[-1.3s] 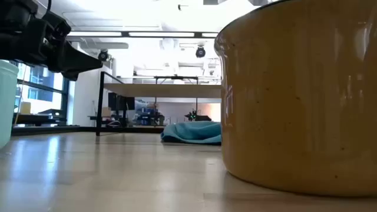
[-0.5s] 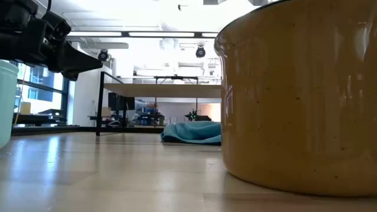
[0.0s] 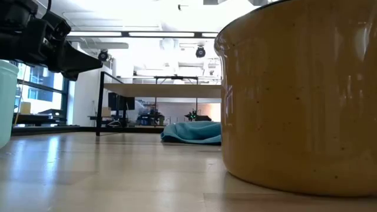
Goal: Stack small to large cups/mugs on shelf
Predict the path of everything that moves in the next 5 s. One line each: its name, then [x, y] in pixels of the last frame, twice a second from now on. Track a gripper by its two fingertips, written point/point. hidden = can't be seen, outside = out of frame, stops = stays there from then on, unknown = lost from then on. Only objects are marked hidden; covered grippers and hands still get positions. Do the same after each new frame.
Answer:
robot's left gripper: [102, 66]/[102, 65] [102, 66]/[102, 65] [102, 66]/[102, 65] [101, 55]/[99, 53] [98, 37]/[96, 34] [101, 37]/[100, 34] outside [95, 4]/outside outside outside outside
robot's right gripper: [301, 62]/[301, 62] [301, 62]/[301, 62] [301, 62]/[301, 62] [300, 51]/[300, 51] outside outside outside outside outside outside outside

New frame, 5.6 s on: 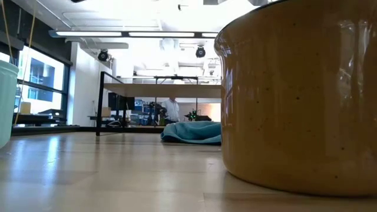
yellow enamel mug: [307, 98] [307, 98] [307, 98] [307, 98] [307, 98] [307, 98] [307, 98] [307, 98] [294, 98] [255, 102] [201, 108]
robot's right gripper: outside outside outside outside outside/[256, 7] [253, 37]/[242, 49] [247, 55]/[235, 63] [246, 64]/[234, 72] [233, 75]/[226, 81] [203, 78]/[202, 79] [185, 85]/[185, 85]

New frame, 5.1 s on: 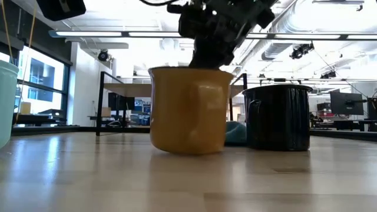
yellow enamel mug: [190, 110] [165, 79] [176, 61] [171, 46] [166, 46] [156, 46] [166, 49] [153, 60] [137, 79] [140, 81] [161, 57]
robot's left gripper: outside outside outside outside outside outside outside [67, 6]/[66, 2] [65, 18]/[65, 15] stops
robot's right gripper: [183, 86]/[183, 87] [167, 62]/[167, 62] [175, 46]/[175, 46] [174, 39]/[174, 39] [169, 37]/[169, 37] [162, 41]/[162, 41] [167, 42]/[167, 42] [154, 54]/[154, 54] [144, 71]/[144, 71] [147, 72]/[147, 72] [166, 50]/[166, 50]

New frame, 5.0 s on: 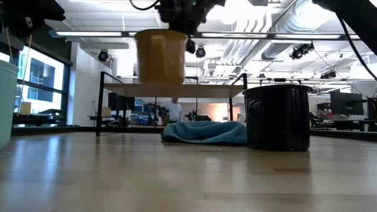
yellow enamel mug: [161, 57] [197, 52] [203, 55] [209, 58] [212, 62] [212, 66] [213, 70] stops
robot's right gripper: [166, 50]/[166, 50] [198, 46]/[198, 46] [209, 51]/[209, 51] [213, 53]/[213, 53] [210, 58]/[210, 58] [213, 61]/[213, 61] [211, 63]/[211, 63] stops

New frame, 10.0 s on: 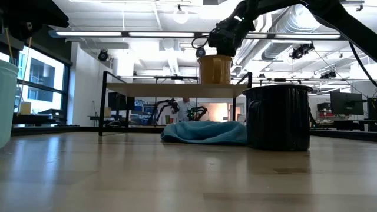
robot's left gripper: [68, 24]/[67, 21] [68, 25]/[67, 22] [68, 25]/[67, 22] [70, 24]/[70, 21] [77, 19]/[77, 15] [106, 3]/outside [146, 22]/[146, 18] [156, 28]/[156, 25] [158, 28]/[158, 24] [170, 31]/[170, 27] [189, 12]/[189, 7]
robot's right gripper: [213, 67]/[213, 68] [213, 67]/[213, 69] [212, 59]/[212, 62] [213, 52]/[212, 56] [217, 26]/[216, 30] outside outside outside outside outside outside

